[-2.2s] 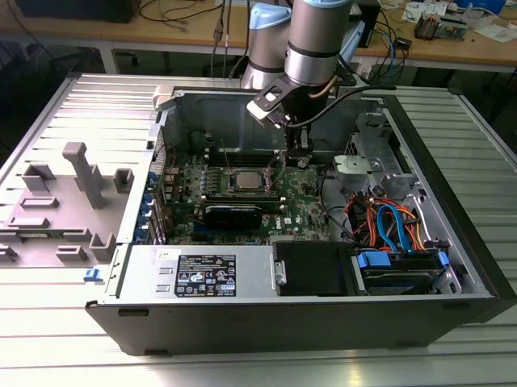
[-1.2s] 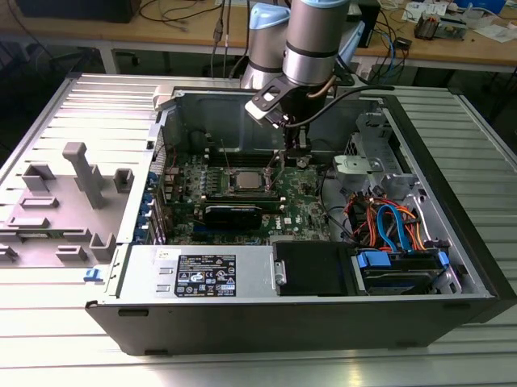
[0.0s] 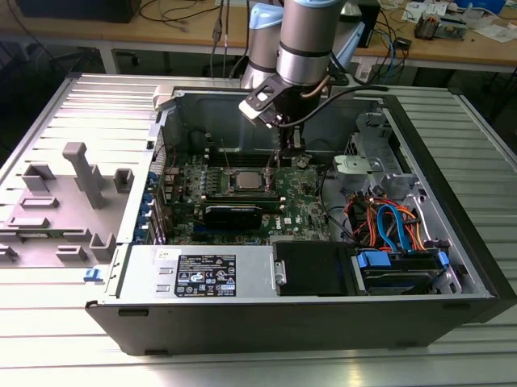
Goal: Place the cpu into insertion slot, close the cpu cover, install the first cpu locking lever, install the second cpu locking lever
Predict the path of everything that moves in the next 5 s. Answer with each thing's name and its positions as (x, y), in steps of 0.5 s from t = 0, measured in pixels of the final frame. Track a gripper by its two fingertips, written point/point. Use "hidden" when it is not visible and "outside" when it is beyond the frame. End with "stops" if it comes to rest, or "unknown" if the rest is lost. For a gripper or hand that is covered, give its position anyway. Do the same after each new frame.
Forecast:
metal CPU cover: (272, 168) (271, 167) (268, 168) (262, 172) (257, 175) (252, 178) stops
gripper: (284, 164)/(284, 164) (282, 164)/(282, 164) (279, 164)/(278, 164) (276, 164)/(275, 164) (273, 164)/(273, 164) (273, 164)/(273, 164) (271, 164)/(271, 164) (264, 164)/(264, 164) (257, 164)/(257, 164) stops

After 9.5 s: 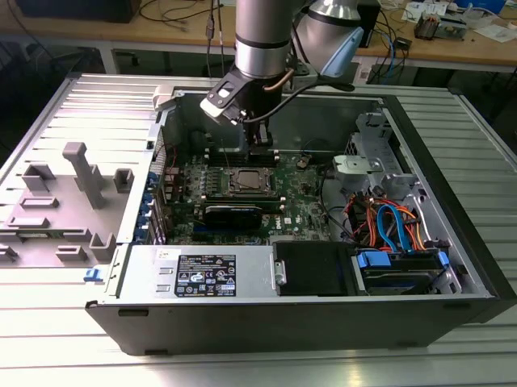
gripper: (253, 161)/(253, 161) (253, 161)/(253, 161) (250, 161)/(250, 161) (246, 161)/(246, 160) (243, 161)/(243, 160) (243, 157)/(243, 157) stops

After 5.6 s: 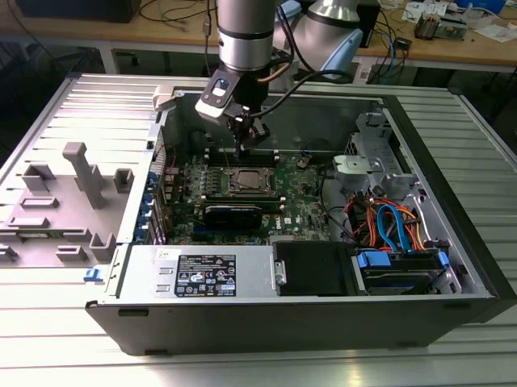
gripper: (243, 157)/(243, 156) (237, 156)/(237, 156) (235, 156)/(234, 156) (235, 156)/(234, 156) (235, 156)/(234, 156) (235, 156)/(235, 156) (235, 156)/(234, 156) (230, 157)/(230, 157) stops

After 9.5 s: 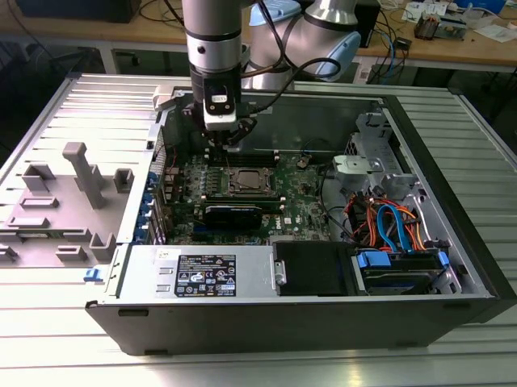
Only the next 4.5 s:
gripper: (222, 157)/(221, 157) (221, 157)/(221, 157) (216, 156)/(216, 156) (215, 155)/(214, 155) (215, 153)/(215, 153) (215, 152)/(215, 152) (215, 150)/(215, 150) (215, 148)/(215, 148) (218, 147)/(217, 147) (227, 147)/(227, 147)

